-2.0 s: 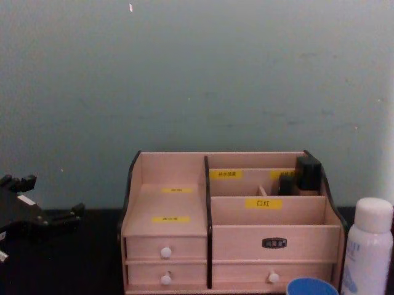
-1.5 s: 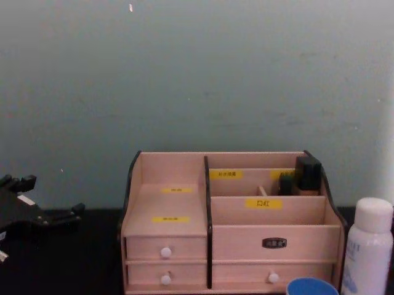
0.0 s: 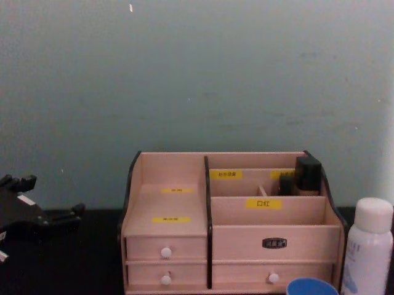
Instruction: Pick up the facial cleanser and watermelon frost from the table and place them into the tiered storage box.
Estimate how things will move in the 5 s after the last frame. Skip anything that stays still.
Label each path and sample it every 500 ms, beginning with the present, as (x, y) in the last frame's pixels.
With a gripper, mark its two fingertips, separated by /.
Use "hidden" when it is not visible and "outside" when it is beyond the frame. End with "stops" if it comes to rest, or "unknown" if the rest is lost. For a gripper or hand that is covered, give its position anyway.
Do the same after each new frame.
white spray bottle: (368, 261) (368, 261) (368, 261) (368, 261) (368, 261) (368, 261) (367, 261) (371, 252) (373, 213) (344, 161) (295, 133)
robot's right gripper: outside outside (375, 281)/outside (351, 270)/outside (341, 263)/(385, 242) (342, 263)/(385, 242) (349, 258)/(376, 246) (352, 255)/(378, 242) (365, 206)/(390, 195) (328, 148)/(352, 139) (277, 124)/(300, 117)

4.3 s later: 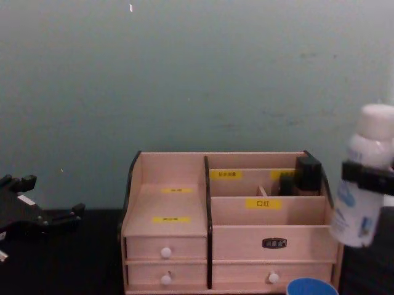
white spray bottle: (366, 176) (312, 139) (276, 134) (258, 134) (252, 144) (247, 155) (246, 166) (247, 175) stops
robot's right gripper: (347, 167)/(372, 157) (294, 130)/(318, 122) (260, 128)/(283, 121) (243, 128)/(266, 122) (235, 132)/(258, 126) (232, 145)/(254, 138) (232, 164)/(255, 157) (234, 170)/(256, 163) (230, 170)/(260, 161) (227, 172)/(264, 160) (238, 163)/(276, 150)

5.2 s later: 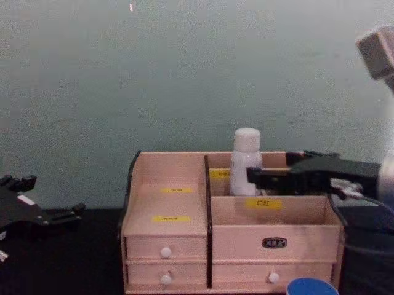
frosted jar with blue lid: (311, 293) (311, 293) (311, 293) (311, 293) (311, 293) (311, 293) (311, 293) (311, 293) (311, 293) (307, 286) (303, 276)
robot's right gripper: (252, 175)/(290, 159) (292, 226)/(327, 201) (315, 273)/(346, 243) outside/(345, 266) outside/(343, 272) outside/(339, 272) outside/(334, 274) outside/(332, 281) outside/(333, 284) outside/(328, 287) outside/(327, 285)

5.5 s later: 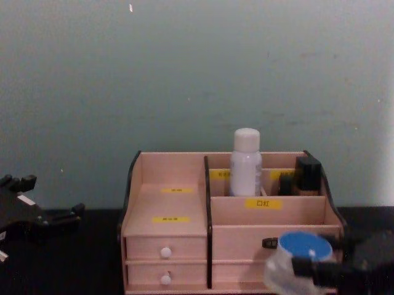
frosted jar with blue lid: (299, 267) (268, 202) (227, 170) (194, 155) (177, 161) (175, 175) (175, 182) (175, 187) stops
robot's right gripper: (298, 263)/(320, 241) (267, 191)/(290, 174) (220, 161)/(245, 147) (185, 145)/(210, 133) (168, 154)/(193, 143) (166, 168)/(191, 157) (166, 177)/(190, 165) (164, 178)/(193, 164) (162, 180)/(196, 163) (163, 163)/(198, 147) (191, 118)/(228, 106)

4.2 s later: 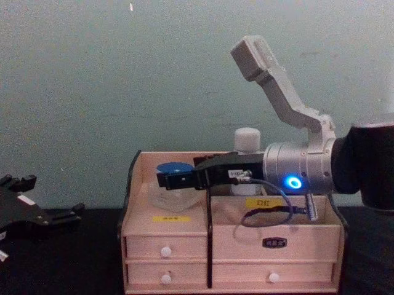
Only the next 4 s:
robot's right gripper: (161, 180)/(196, 163) (168, 147)/(204, 132) (223, 105)/(261, 94) (308, 110)/(350, 103) (360, 156)/outside (368, 199)/outside (364, 210)/outside stops

